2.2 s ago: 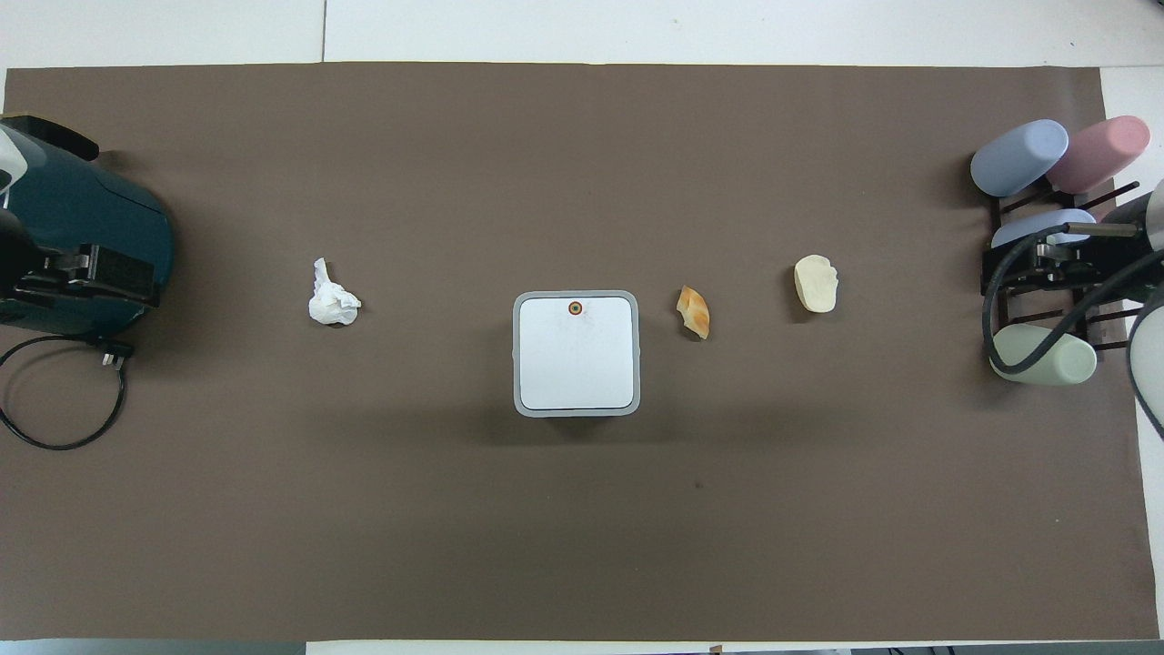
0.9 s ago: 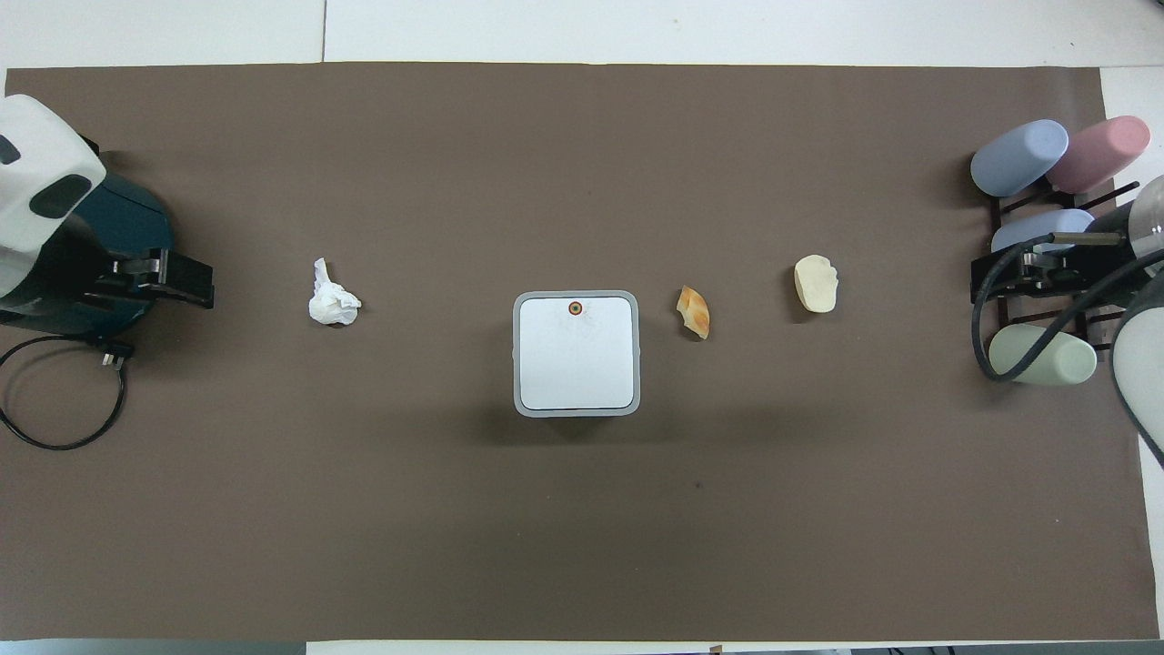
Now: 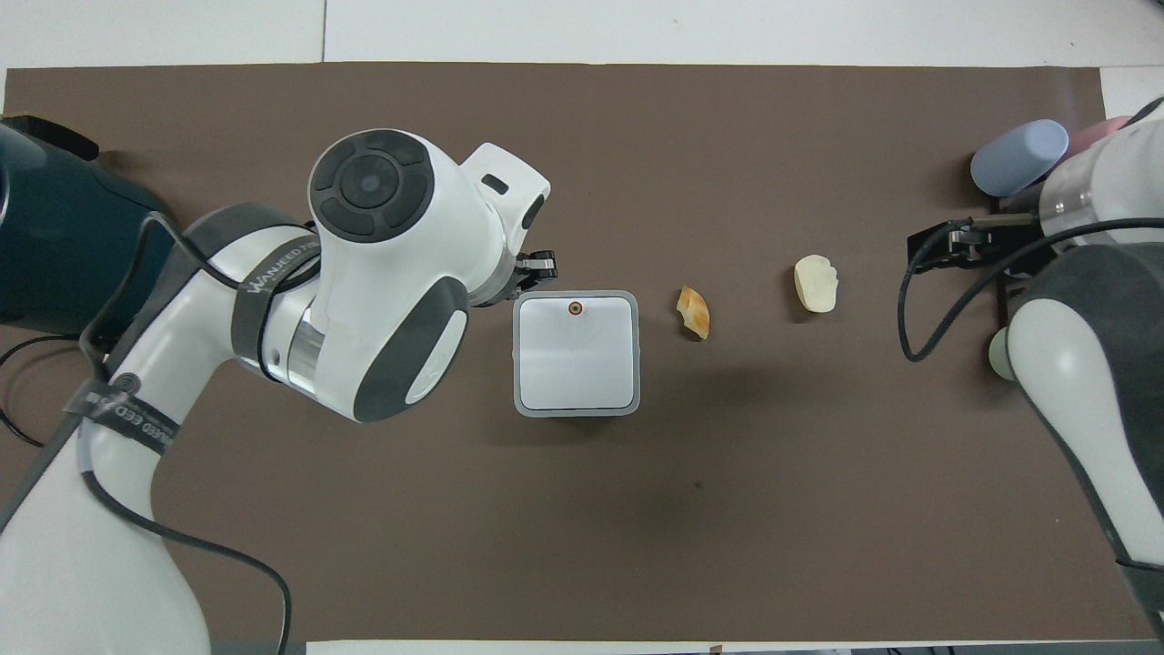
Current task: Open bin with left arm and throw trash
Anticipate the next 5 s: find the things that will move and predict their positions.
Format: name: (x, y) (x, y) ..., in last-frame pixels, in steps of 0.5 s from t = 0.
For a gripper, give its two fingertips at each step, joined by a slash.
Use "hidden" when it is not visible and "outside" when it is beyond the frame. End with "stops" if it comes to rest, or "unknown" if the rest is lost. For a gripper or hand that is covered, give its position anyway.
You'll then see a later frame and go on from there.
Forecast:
white bin lid: (577, 353) (577, 353) (577, 353) (577, 353) (577, 353) (577, 354) (577, 398) stops
cream-coloured food slice: (817, 284) (817, 284) (817, 284) (816, 283) (814, 277) (812, 264) (779, 258) (666, 290) (594, 317) (563, 341) (542, 358)
robot's left gripper: (505, 286)/(505, 287) (549, 279)/(548, 280) (566, 290)/(566, 290) (572, 303)/(571, 304) (574, 305)/(573, 305) (549, 302)/(549, 302) (375, 264)/(357, 267) (338, 278)/(281, 292) (341, 292)/(289, 310) (339, 300)/(315, 308) (328, 287)/(321, 289)
robot's right gripper: (1012, 264)/(920, 264) (896, 255)/(823, 259) (858, 278)/(793, 282) (844, 288)/(786, 298) (817, 287)/(801, 290) (813, 274)/(807, 275) (776, 272)/(769, 272) (647, 298)/(639, 296) (586, 344)/(578, 342) (610, 355)/(552, 342) (662, 324)/(589, 317)

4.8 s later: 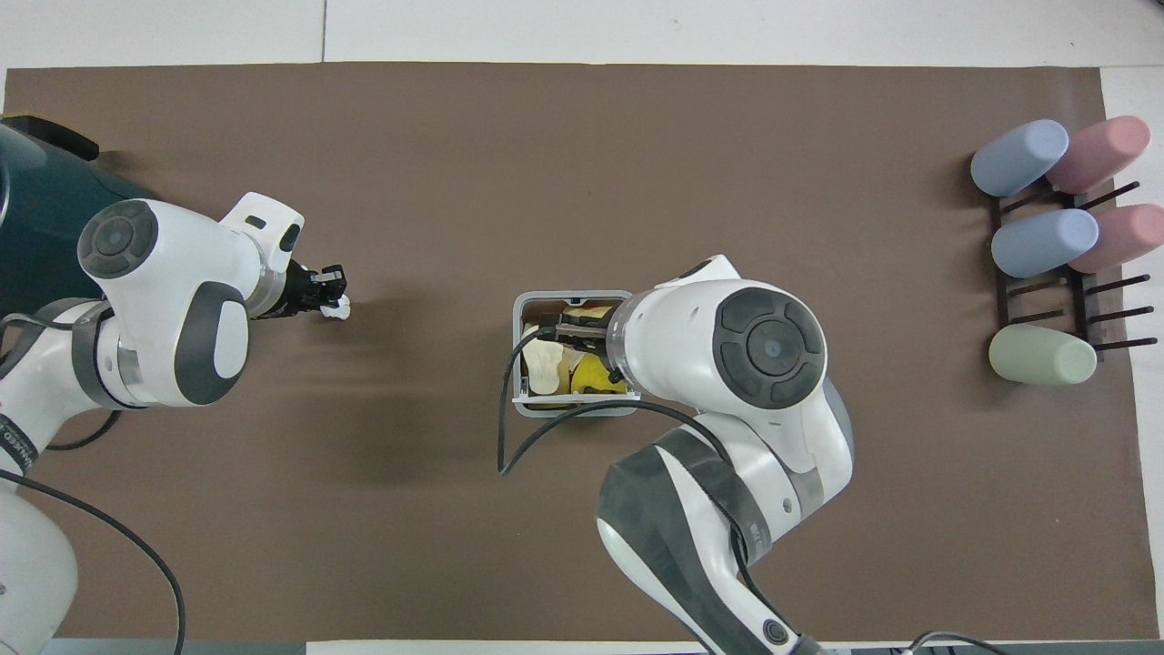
crumpled white tissue: (327, 295) (351, 235) (496, 262) (569, 319) (568, 331) (568, 331) (573, 322) stops
orange-brown bread piece: hidden (693, 311) (693, 311) (693, 311) (700, 302) (692, 310) (646, 324) (602, 329) (602, 375) stops
robot's left gripper: (330, 298)/(323, 300) (330, 235)/(323, 237) (510, 259)/(503, 262) (576, 320)/(569, 322) (573, 332)/(564, 334) (596, 331)/(537, 346) (554, 297)/(483, 318) (348, 245)/(269, 262) (220, 296)/(127, 300) (210, 308)/(114, 310) (165, 313)/(65, 319)
robot's right gripper: (631, 348)/(558, 334) (729, 285)/(661, 295) (728, 300)/(673, 329) (704, 317)/(686, 328) (704, 316)/(699, 318) (696, 332)/(689, 332) (639, 345)/(633, 344) (594, 350)/(588, 349) (618, 356)/(567, 344) (693, 321)/(619, 311) (781, 284)/(706, 281)

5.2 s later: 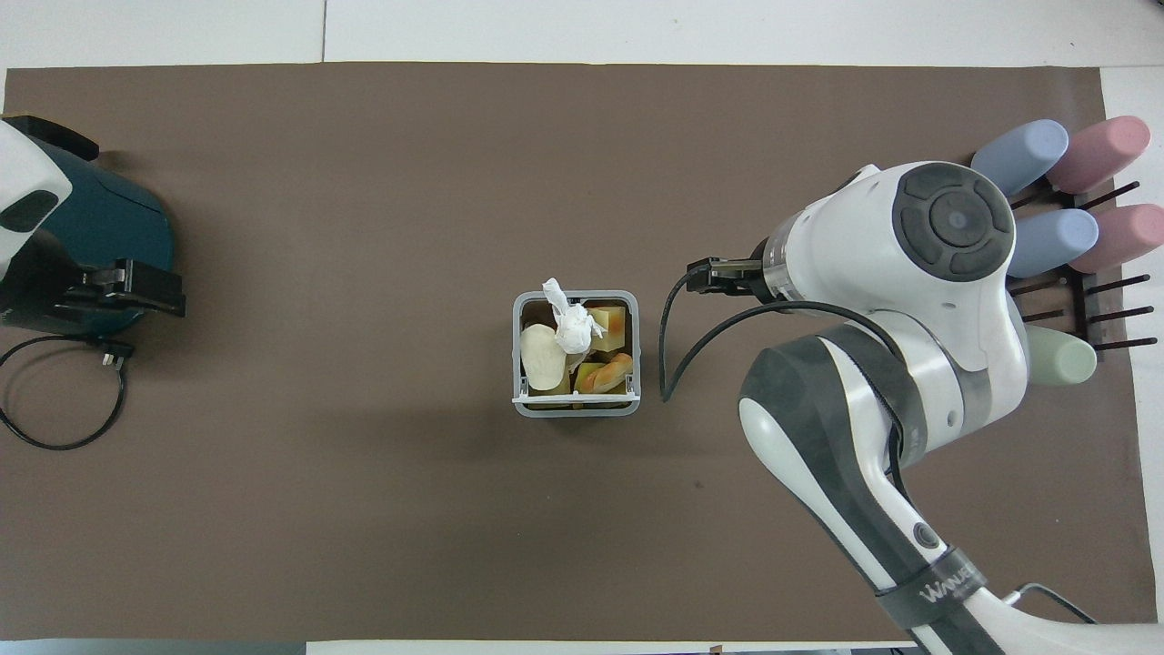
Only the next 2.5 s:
robot's right gripper: (780, 288)/(705, 285) (783, 288)/(707, 285) (824, 271)/(745, 268) (1024, 252)/(933, 251) (1132, 300)/(1029, 298) (1127, 303)/(1026, 300)

